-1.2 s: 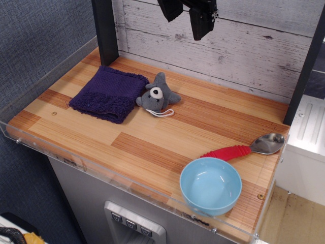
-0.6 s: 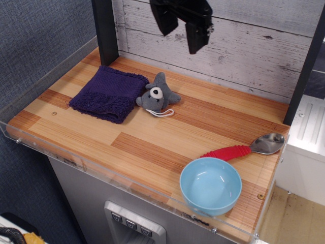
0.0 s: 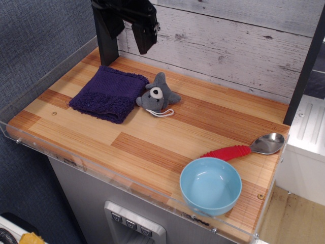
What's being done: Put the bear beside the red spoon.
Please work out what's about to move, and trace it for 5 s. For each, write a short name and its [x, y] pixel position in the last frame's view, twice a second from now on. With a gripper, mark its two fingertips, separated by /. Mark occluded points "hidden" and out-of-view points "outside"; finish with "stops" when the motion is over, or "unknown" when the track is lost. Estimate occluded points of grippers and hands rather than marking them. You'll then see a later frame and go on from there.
gray plush bear: [158, 96] [158, 96] [158, 96] [156, 92] [152, 83] [148, 73] [153, 59] [174, 39] [217, 53] [250, 84] [241, 116]
black robot gripper: [114, 37]/[144, 53] [114, 56]/[143, 72] [127, 80]/[155, 95] [136, 91]/[161, 104] [136, 84]/[158, 97] [134, 75]/[154, 87] [142, 62]/[160, 73] [163, 42]/[181, 53] [205, 56]/[225, 68] [237, 86]/[257, 100] [229, 116]/[247, 132]

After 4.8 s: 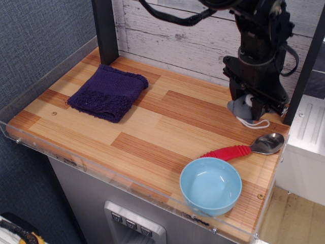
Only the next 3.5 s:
gray plush bear: [249, 104] [240, 121] [239, 126] [239, 126] stops
black robot gripper: [237, 105]/[256, 119] [226, 121]/[246, 137] [221, 124]/[245, 144] [219, 111]/[248, 135] [222, 92]/[252, 118] [223, 76]/[255, 103] [222, 71]/[254, 100] [222, 71]/[254, 100]

